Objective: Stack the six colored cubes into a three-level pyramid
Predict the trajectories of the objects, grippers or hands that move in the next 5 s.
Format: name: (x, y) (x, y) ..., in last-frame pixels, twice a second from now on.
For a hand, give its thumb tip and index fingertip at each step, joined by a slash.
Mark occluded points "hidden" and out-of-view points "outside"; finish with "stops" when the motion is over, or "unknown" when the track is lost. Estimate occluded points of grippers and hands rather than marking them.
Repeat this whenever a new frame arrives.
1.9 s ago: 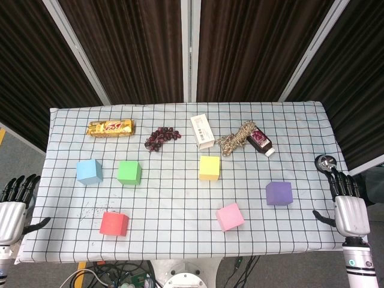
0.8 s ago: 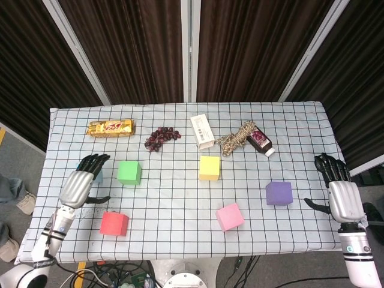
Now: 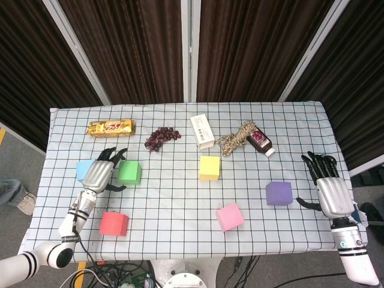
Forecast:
green cube: (129, 172) (129, 172) (141, 172) (155, 174) (163, 173) stops
light blue cube: (89, 172) (89, 172) (89, 172) (89, 172) (89, 172) (89, 172) (89, 172) (89, 172) (89, 172) (89, 172) (97, 171)
left robot hand: (126, 187)/(127, 149) (130, 186)/(133, 149) (144, 184)/(145, 145) (159, 184)/(162, 146) (166, 183)/(170, 146) (167, 181)/(172, 145) (165, 184)/(170, 146) (125, 180)/(124, 141) (97, 183)/(92, 144) (96, 183)/(90, 146) (104, 181)/(100, 143)
right robot hand: (296, 199)/(302, 156) (298, 200)/(302, 158) (299, 200)/(305, 157) (301, 200)/(308, 158) (301, 201)/(308, 159) (300, 201)/(307, 160) (298, 201)/(303, 159) (289, 196)/(294, 153) (282, 192)/(284, 149) stops

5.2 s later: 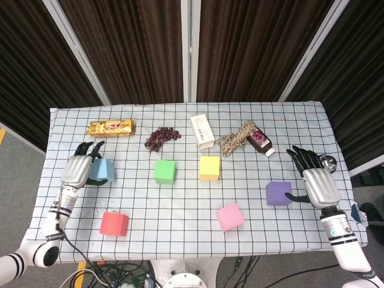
light blue cube: (101, 170) (128, 171) (139, 171) (143, 171) (145, 171) stops
left robot hand: (107, 181)/(104, 142) (132, 181)/(138, 143) (143, 181)/(148, 144) (149, 181)/(152, 144) (152, 181)/(156, 144) (153, 180)/(158, 143) (154, 180)/(159, 143) (154, 181)/(159, 144) (155, 182)/(158, 144) (151, 181)/(153, 144) (114, 182)/(110, 142)
right robot hand: (285, 194)/(287, 150) (286, 194)/(287, 150) (288, 194)/(291, 151) (291, 194)/(293, 152) (292, 195)/(294, 152) (292, 195)/(295, 152) (292, 195)/(294, 153) (291, 196)/(293, 154) (291, 196)/(293, 154) (289, 196)/(290, 154) (267, 189)/(263, 148)

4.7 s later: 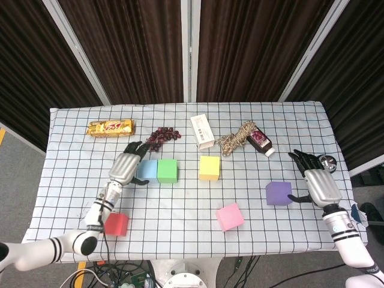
yellow cube: (209, 168) (209, 168) (209, 168) (209, 168) (203, 166) (193, 169) (187, 170) stops
left robot hand: (149, 181)/(150, 143) (91, 183)/(84, 142) (62, 191)/(49, 151) (67, 208)/(57, 167) (71, 217)/(62, 175) stops
right robot hand: (288, 196)/(289, 154) (253, 185)/(247, 145) (221, 180)/(212, 143) (214, 179)/(204, 143) (206, 176)/(197, 142) (198, 178)/(185, 146) (192, 179)/(178, 147) (190, 180)/(177, 147) stops

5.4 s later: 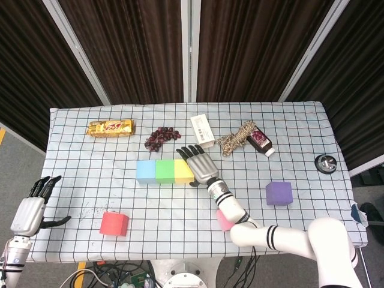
red cube: (114, 224) (114, 224) (114, 224) (114, 224) (113, 222) (106, 199) (119, 177) (141, 168) (146, 166) (148, 165) (150, 165)
left robot hand: (71, 217)/(61, 176) (73, 221)/(65, 179) (92, 233)/(92, 191) (107, 238)/(112, 197) (112, 235)/(115, 194) (106, 211)/(106, 168) (120, 188)/(120, 145) (141, 178)/(143, 137) (146, 176)/(149, 135) (148, 175)/(152, 134) (151, 174)/(155, 134)
right robot hand: (190, 184)/(176, 149) (191, 179)/(178, 142) (214, 168)/(207, 126) (226, 165)/(220, 123) (232, 166)/(227, 124) (241, 167)/(238, 124) (246, 169)/(243, 125) (247, 172)/(245, 128) (248, 175)/(247, 131) (251, 176)/(249, 132) (252, 175)/(251, 132)

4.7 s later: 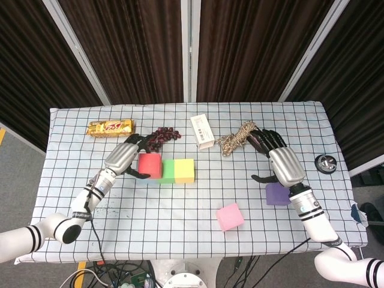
pink cube: (230, 217) (230, 217) (230, 217) (230, 217) (230, 217) (230, 217) (230, 217) (230, 217) (230, 217) (229, 217) (222, 200)
left robot hand: (150, 175)/(154, 134) (151, 174)/(155, 133) (152, 174)/(156, 133) (152, 175)/(156, 134) (151, 175)/(156, 134) (139, 175)/(142, 134) (101, 187)/(97, 145) (72, 202)/(60, 161) (67, 208)/(54, 168) (68, 211)/(54, 171) (67, 212)/(51, 173)
right robot hand: (251, 176)/(250, 132) (253, 175)/(252, 131) (254, 174)/(253, 131) (254, 174)/(253, 131) (254, 175)/(253, 131) (253, 175)/(251, 131) (240, 184)/(232, 141) (241, 208)/(220, 170) (246, 225)/(219, 192) (239, 226)/(215, 196) (228, 210)/(209, 177)

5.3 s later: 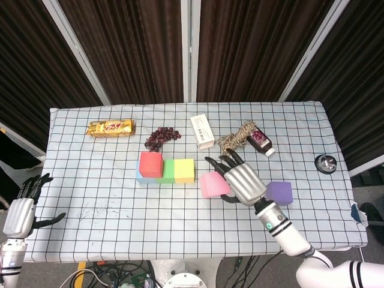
pink cube: (215, 184) (186, 161) (172, 163) stops
left robot hand: (65, 213)/(49, 174) (60, 218)/(43, 179) (61, 220)/(43, 180) (62, 220)/(46, 181) (62, 220)/(46, 181) (63, 220)/(46, 181) stops
right robot hand: (221, 196)/(205, 158) (190, 171)/(177, 133) (177, 173)/(161, 137) (178, 174)/(163, 137) (176, 175)/(161, 138) (176, 175)/(161, 139) (177, 173)/(165, 138) stops

